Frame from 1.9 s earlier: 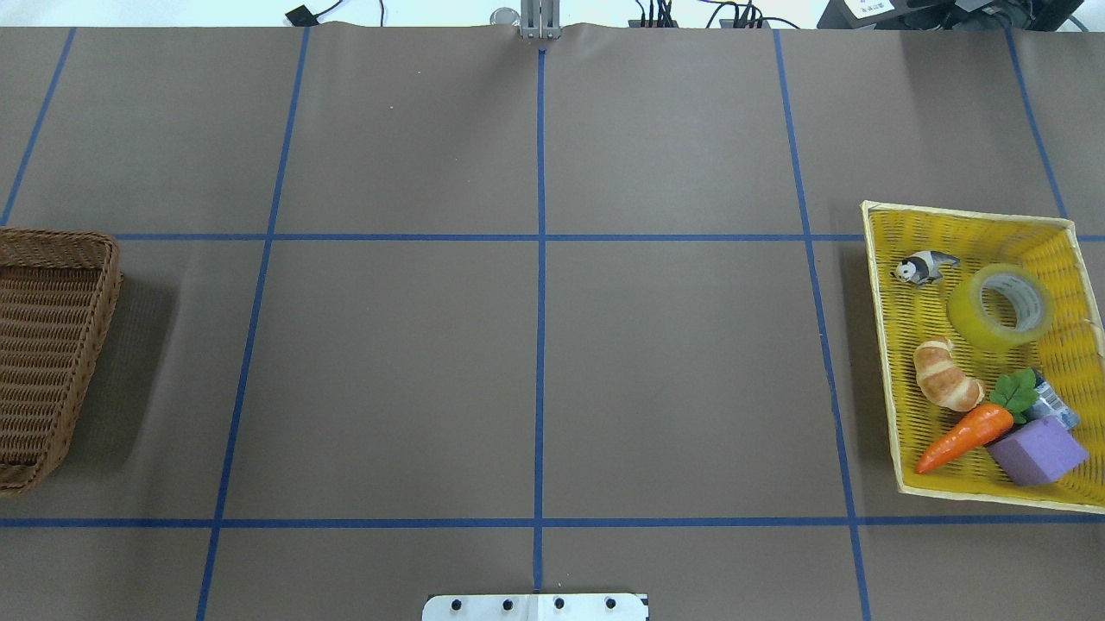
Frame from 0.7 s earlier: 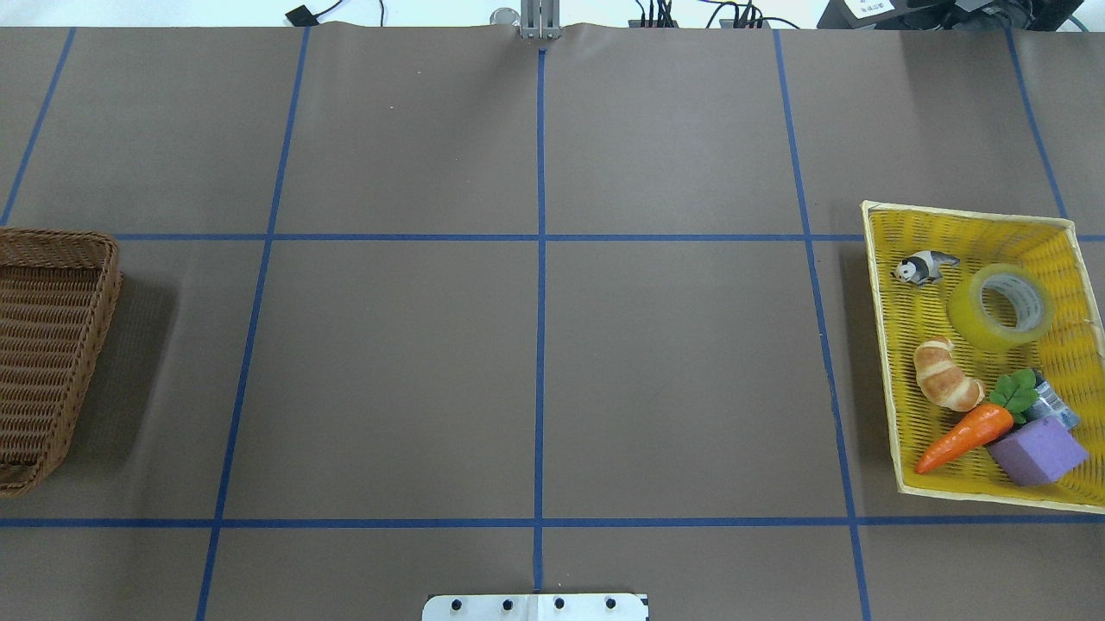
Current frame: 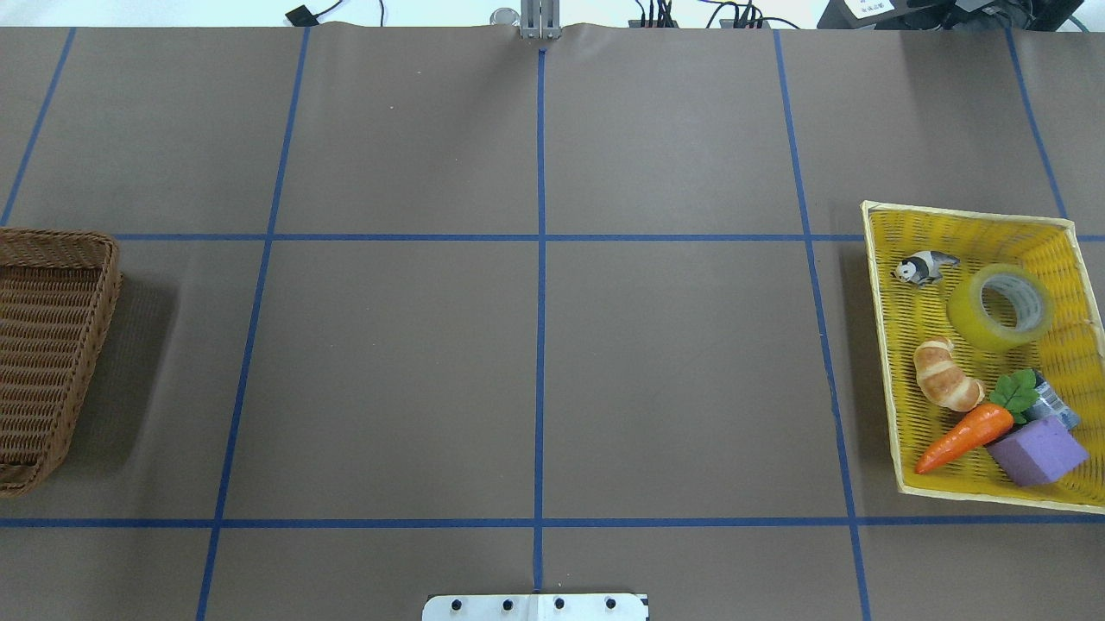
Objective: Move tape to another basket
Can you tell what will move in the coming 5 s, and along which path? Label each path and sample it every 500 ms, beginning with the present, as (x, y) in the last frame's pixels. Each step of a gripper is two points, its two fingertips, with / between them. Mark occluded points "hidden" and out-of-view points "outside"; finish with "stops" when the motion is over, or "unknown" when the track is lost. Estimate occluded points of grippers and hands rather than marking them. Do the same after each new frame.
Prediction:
yellow tape roll: (1000, 305) (1000, 305) (1000, 305) (1000, 305) (1000, 305) (1000, 305) (1000, 305) (1000, 299) (1000, 281) (996, 259) (942, 195)
right gripper: outside outside (1048, 231)/(1057, 238) (1019, 252)/(1027, 260) (1007, 270)/(1017, 278) (1006, 282)/(1017, 290) (1005, 293)/(1016, 301) (1001, 294)/(1011, 301) (1006, 272)/(1014, 280) (1006, 247)/(1013, 256) (957, 184)/(964, 193)

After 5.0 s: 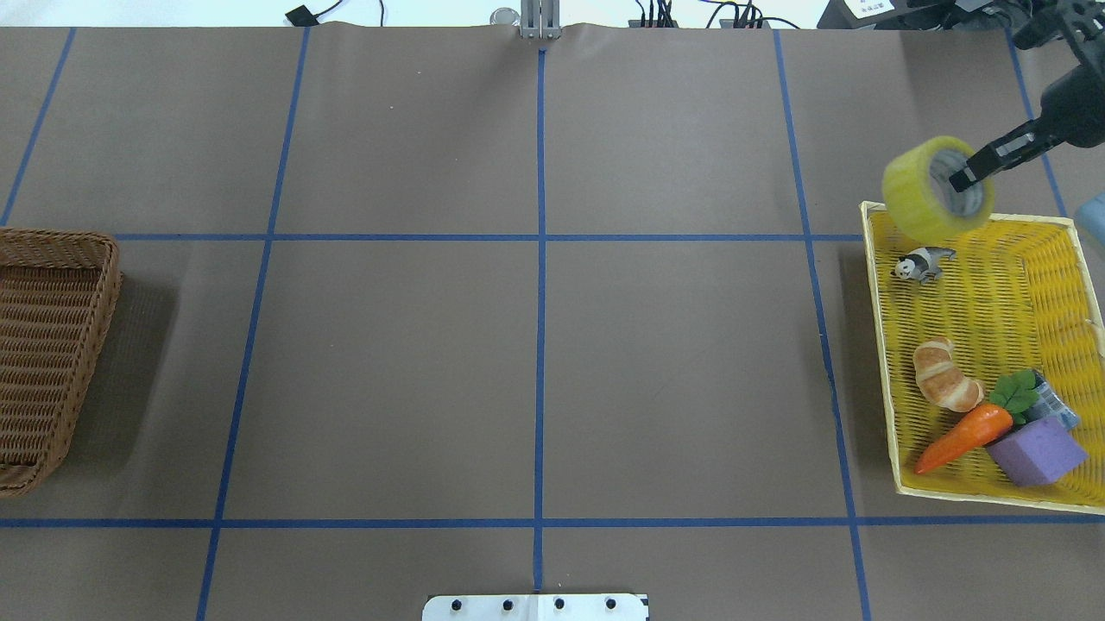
yellow tape roll: (937, 190) (767, 181) (666, 205) (616, 210) (569, 226) (528, 260) (499, 286) (495, 289) (494, 287) (496, 294) (497, 310)
left gripper: outside outside (133, 91)/(107, 147) (212, 77)/(209, 155) (303, 103)/(334, 199) (382, 140)/(419, 247) (414, 161)/(445, 266) (447, 182)/(457, 284) (471, 210)/(467, 294) (483, 231)/(472, 291) (490, 249)/(479, 280)
right gripper: (953, 179)/(960, 188) (784, 179)/(791, 190) (683, 212)/(690, 220) (632, 224)/(639, 231) (587, 243)/(594, 250) (547, 276)/(554, 281) (519, 300)/(526, 305) (516, 302)/(523, 308) (514, 301)/(521, 306) (517, 297)/(530, 309) (524, 284)/(553, 315)

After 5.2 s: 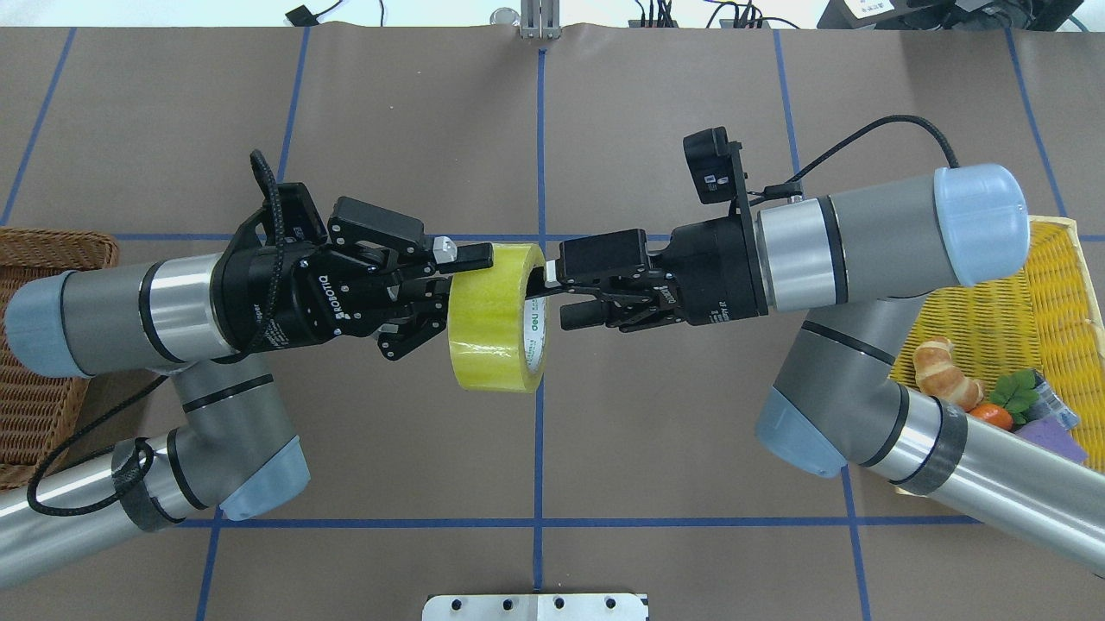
yellow tape roll: (497, 316) (488, 316) (344, 272) (176, 222) (8, 171) (2, 243) (7, 309) (31, 342) stops
left gripper: (492, 255)/(482, 276) (483, 255)/(474, 275) (345, 223)/(337, 239) (185, 184)/(177, 197) (24, 146)/(17, 155) (20, 229)/(12, 236) (23, 300)/(15, 306) (32, 320)/(22, 328) (22, 309)/(7, 333) outside outside
right gripper: (527, 279)/(561, 317) (593, 267)/(630, 298) (718, 208)/(762, 229) (853, 139)/(906, 152) (989, 71)/(1049, 75) (1026, 118)/(1057, 125) (1052, 159)/(1061, 168) (1055, 168)/(1064, 177) (1064, 178)/(1073, 182) (1082, 189)/(1091, 173) outside

